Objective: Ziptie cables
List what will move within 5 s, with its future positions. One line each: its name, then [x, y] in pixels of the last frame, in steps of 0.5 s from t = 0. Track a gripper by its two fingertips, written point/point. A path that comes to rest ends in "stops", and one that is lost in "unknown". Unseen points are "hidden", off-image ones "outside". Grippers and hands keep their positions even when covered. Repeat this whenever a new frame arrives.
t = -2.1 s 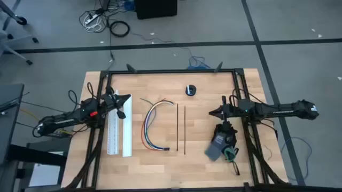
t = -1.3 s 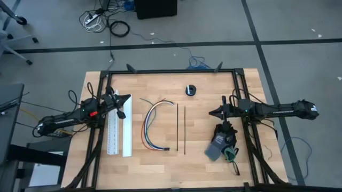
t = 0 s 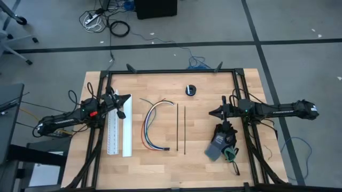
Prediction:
robot's left gripper: [131, 96]/[131, 96] [131, 96]/[131, 96] [129, 93]/[130, 94] [125, 91]/[125, 91] [123, 91]/[123, 91] [121, 81]/[121, 81] [134, 87]/[134, 88] [140, 91]/[141, 97] [148, 100]/[149, 106] [152, 100]/[153, 105] [153, 99]/[154, 104]
robot's right gripper: [209, 113]/[209, 113] [209, 113]/[209, 113] [208, 111]/[208, 110] [209, 108]/[209, 108] [207, 102]/[207, 101] [195, 95]/[195, 95] [178, 97]/[179, 96] [169, 105]/[169, 101] [185, 103]/[187, 101] [185, 106]/[187, 105] [183, 111]/[187, 109]

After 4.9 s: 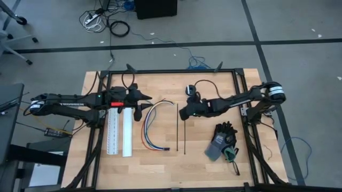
black zip tie: [185, 130] [185, 130] [186, 125] [192, 119] [194, 112] [183, 105] [169, 104] [169, 104] [169, 104] [168, 104] [169, 109]
robot's left gripper: [152, 99]/[154, 105] [153, 98]/[154, 104] [153, 98]/[154, 104] [153, 98]/[154, 104] [154, 105]/[154, 111] [155, 103]/[154, 109] [165, 104]/[164, 109] [170, 103]/[170, 109] [172, 104]/[171, 109] [171, 108]/[171, 108] [170, 107]/[170, 107]
robot's right gripper: [184, 109]/[188, 107] [182, 113]/[186, 111] [185, 114]/[185, 114] [182, 109]/[182, 109] [187, 93]/[187, 93] [176, 88]/[176, 88] [164, 88]/[164, 88] [163, 89]/[163, 89] [163, 89]/[163, 89] [163, 90]/[163, 90] [164, 102]/[164, 101]

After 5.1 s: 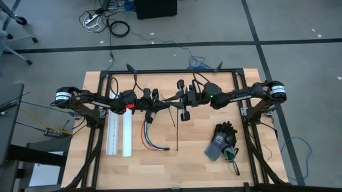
black zip tie: [169, 110] [164, 106] [164, 104] [165, 103] [165, 104] [166, 104] [166, 107] [168, 113] [169, 117] stops
robot's left gripper: [170, 106]/[170, 106] [166, 107]/[166, 107] [166, 106]/[166, 106] [167, 101]/[167, 101] [168, 103]/[168, 103] [168, 102]/[168, 102] [167, 106]/[167, 106] [168, 113]/[168, 113] [169, 109]/[168, 112] [168, 107]/[168, 109] [169, 112]/[169, 112]
robot's right gripper: [165, 102]/[165, 100] [171, 121]/[170, 118] [168, 128]/[167, 127] [168, 130]/[168, 129] [168, 129]/[167, 128] [168, 129]/[167, 128] [167, 126]/[167, 126] [168, 130]/[168, 130] [170, 136]/[170, 136] [171, 135]/[171, 135] [169, 130]/[169, 130]

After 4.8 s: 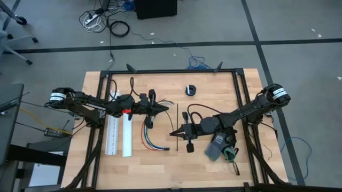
black zip tie: [169, 116] [169, 118] [169, 118] [170, 118] [167, 114] [163, 111] [174, 111] [181, 107] [180, 106] [179, 108] [179, 109]
robot's left gripper: [169, 109]/[169, 109] [172, 115]/[172, 115] [172, 114]/[172, 114] [171, 116]/[171, 116] [166, 104]/[167, 105] [159, 107]/[160, 113] [153, 117]/[154, 123] [154, 109]/[156, 113] [165, 109]/[167, 114] [171, 109]/[172, 114] [176, 108]/[177, 113]
robot's right gripper: [170, 134]/[170, 134] [167, 126]/[167, 126] [167, 125]/[167, 125] [167, 124]/[167, 124] [167, 124]/[167, 124] [168, 124]/[168, 124] [172, 120]/[172, 120] [179, 111]/[179, 111] [176, 109]/[176, 109] [176, 112]/[176, 112] [176, 113]/[176, 113]

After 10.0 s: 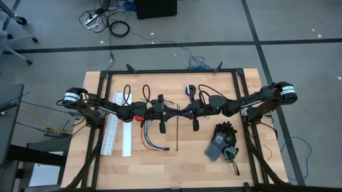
robot's left gripper: [180, 112]/[180, 114] [180, 112]/[180, 113] [179, 108]/[179, 110] [178, 106]/[179, 112] [176, 108]/[177, 114] [177, 107]/[178, 114] [177, 106]/[179, 112] [177, 105]/[179, 111] [178, 105]/[179, 111] [178, 106]/[179, 112] [180, 109]/[181, 113]

